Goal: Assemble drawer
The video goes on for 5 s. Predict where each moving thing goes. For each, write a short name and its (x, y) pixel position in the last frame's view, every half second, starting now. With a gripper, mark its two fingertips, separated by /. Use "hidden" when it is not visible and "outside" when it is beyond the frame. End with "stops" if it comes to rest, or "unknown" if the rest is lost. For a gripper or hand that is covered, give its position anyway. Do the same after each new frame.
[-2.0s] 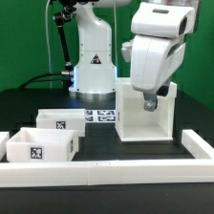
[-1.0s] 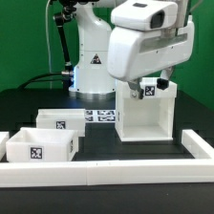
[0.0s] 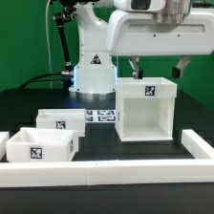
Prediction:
white drawer housing: (146, 109) (146, 109) (146, 109) (146, 109) (145, 110) (145, 110) (138, 114) (140, 121) (145, 126) (147, 124) (149, 123)
gripper: (143, 77)/(174, 76) (147, 75)/(176, 74) (150, 78)/(179, 78) (155, 87)/(183, 86) (163, 87)/(174, 86) (168, 87)/(169, 86) (163, 89)/(165, 89) (162, 97)/(164, 97) (173, 102)/(175, 102) (177, 102)/(179, 102) (178, 102)/(180, 102)

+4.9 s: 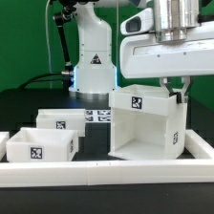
white drawer housing: (148, 123) (154, 123) (162, 123) (171, 127) (176, 129) stops
gripper: (178, 102)/(180, 102) (179, 101)/(181, 101) (176, 105)/(177, 105) (184, 110)/(185, 111) (186, 112)/(187, 112) (170, 100)/(192, 103) (151, 82)/(184, 80) (137, 82)/(174, 80) (126, 85)/(165, 79) (83, 95)/(121, 92) (74, 103)/(111, 99)

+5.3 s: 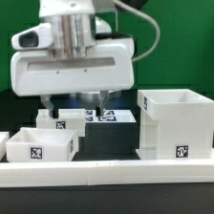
white drawer tray with knob: (42, 146) (42, 146) (42, 146) (42, 147) (42, 147) (45, 147) (52, 147) (64, 148) (80, 148) (96, 148) (107, 148)
gripper: (59, 116)/(96, 114) (54, 140)/(90, 139) (57, 152)/(87, 151) (70, 152)/(74, 152) (71, 152)/(73, 152) (72, 147)/(74, 146) (72, 147)/(74, 147) (78, 145)/(79, 144) (81, 145)/(82, 144) (81, 144)/(81, 143) (96, 145)/(96, 144)

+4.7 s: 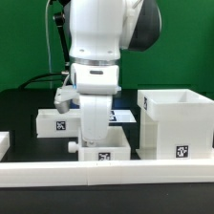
white drawer tray with knob: (103, 148) (110, 148) (119, 149) (123, 149) (129, 149) (132, 149) (129, 150) stops
gripper: (87, 144)/(87, 143) (96, 146)/(95, 145) (107, 147)/(107, 146) (108, 148)/(107, 147) (115, 148)/(115, 147) (119, 148)/(119, 147) (121, 148)/(121, 147) (117, 149)/(117, 142) (108, 133)/(108, 121) (88, 133)/(89, 119) (79, 147)/(81, 131)

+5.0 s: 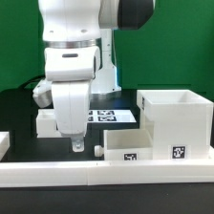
white drawer tray with knob: (128, 150) (128, 150) (128, 150) (134, 149) (140, 148) (148, 148) (155, 148) (166, 148) (168, 148) (170, 148) (171, 147)
gripper: (79, 147)/(81, 131) (78, 156)/(81, 139) (97, 158)/(99, 141) (101, 158)/(101, 141) (108, 157)/(108, 139) (119, 157)/(114, 140) (124, 158)/(118, 141) (142, 156)/(135, 139) (135, 156)/(129, 139) (102, 141)/(102, 127) (86, 127)/(91, 115)

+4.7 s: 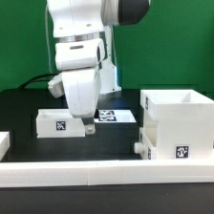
white drawer tray: (61, 123) (61, 123) (61, 123) (61, 123) (61, 123) (61, 123) (61, 123) (61, 123) (61, 124) (67, 124) (90, 123)
gripper: (91, 133)/(94, 121) (86, 127)/(92, 116) (80, 127)/(96, 116) (65, 114)/(91, 107) (63, 111)/(93, 107) (65, 113)/(94, 110) (68, 125)/(96, 122) (69, 126)/(93, 124) (80, 125)/(82, 125) (84, 124)/(86, 124) (110, 121)/(112, 121)

